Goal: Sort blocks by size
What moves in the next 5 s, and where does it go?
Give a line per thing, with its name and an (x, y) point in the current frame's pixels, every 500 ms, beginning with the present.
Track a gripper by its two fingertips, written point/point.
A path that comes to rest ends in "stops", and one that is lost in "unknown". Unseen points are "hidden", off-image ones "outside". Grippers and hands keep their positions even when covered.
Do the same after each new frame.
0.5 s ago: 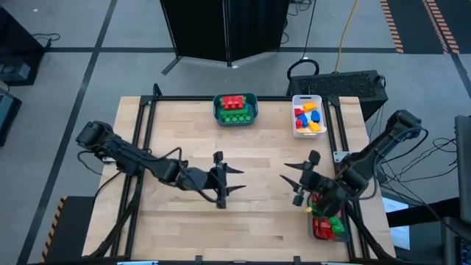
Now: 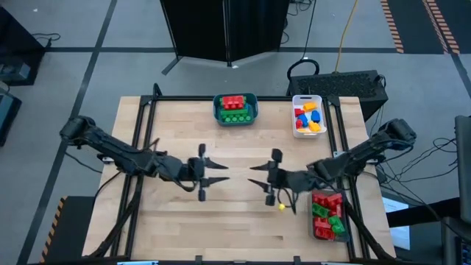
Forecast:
robot's left gripper: (230, 169)/(230, 177) (210, 161)/(211, 168) (203, 165)/(203, 169) (201, 170)/(201, 170) (200, 174)/(200, 174) (192, 162)/(192, 162) (184, 160)/(184, 160) (184, 160)/(184, 160) (183, 158)/(183, 158) stops
robot's right gripper: (250, 179)/(252, 170) (239, 158)/(239, 156) (250, 156)/(250, 156) (276, 154)/(276, 154) (287, 151)/(287, 151) (287, 152)/(287, 152) (284, 154)/(284, 154) (289, 155)/(289, 155) (295, 153)/(295, 153) stops

